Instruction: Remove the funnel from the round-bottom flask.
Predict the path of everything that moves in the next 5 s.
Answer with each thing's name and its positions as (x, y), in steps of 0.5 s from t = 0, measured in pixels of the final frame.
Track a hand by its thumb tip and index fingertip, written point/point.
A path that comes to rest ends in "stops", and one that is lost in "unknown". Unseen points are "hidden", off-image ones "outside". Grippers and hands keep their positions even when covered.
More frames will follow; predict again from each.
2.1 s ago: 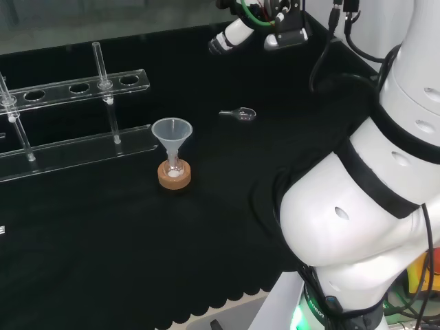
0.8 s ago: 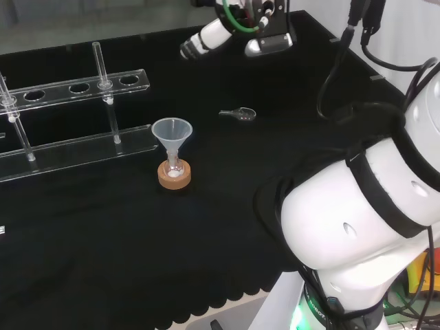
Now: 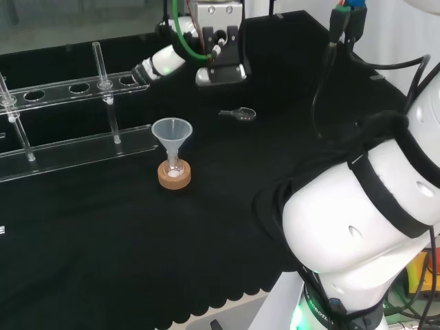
white and black robot hand: (135, 76)/(159, 30) (132, 96)/(158, 49) (132, 113)/(158, 68) (134, 128)/(160, 85) (137, 142)/(163, 103) (138, 145)/(164, 107) (142, 147)/(167, 109) (148, 144)/(171, 109) (152, 140)/(173, 107) (154, 141)/(176, 107) (153, 140)/(177, 107)

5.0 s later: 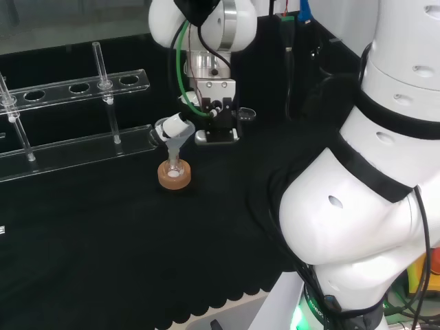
translucent plastic funnel: (175, 135) (175, 135) (175, 135) (175, 135) (175, 135) (176, 135) (173, 135) (170, 134) (168, 131) (170, 127) (178, 120)
white and black robot hand: (153, 140)/(177, 107) (153, 139)/(177, 107) (154, 141)/(176, 110) (159, 142)/(177, 114) (159, 141)/(177, 114) (161, 141)/(178, 115) (159, 143)/(176, 116) (155, 143)/(171, 115) (152, 142)/(169, 113) (154, 137)/(171, 109) (162, 129)/(180, 102)

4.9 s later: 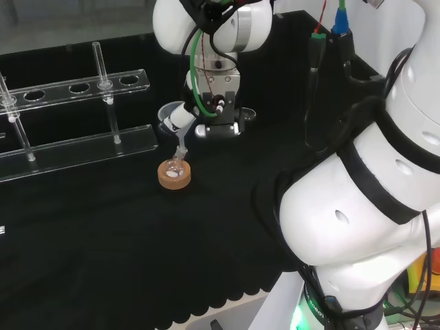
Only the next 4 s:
translucent plastic funnel: (177, 120) (179, 120) (175, 120) (173, 119) (174, 116) (177, 113) (180, 110) (184, 100) (189, 89)
white and black robot hand: (162, 129)/(180, 102) (163, 130)/(181, 102) (160, 129)/(178, 102) (157, 128)/(176, 101) (158, 125)/(178, 99) (161, 122)/(181, 96) (164, 119)/(184, 93) (170, 111)/(189, 83) (175, 100)/(195, 72)

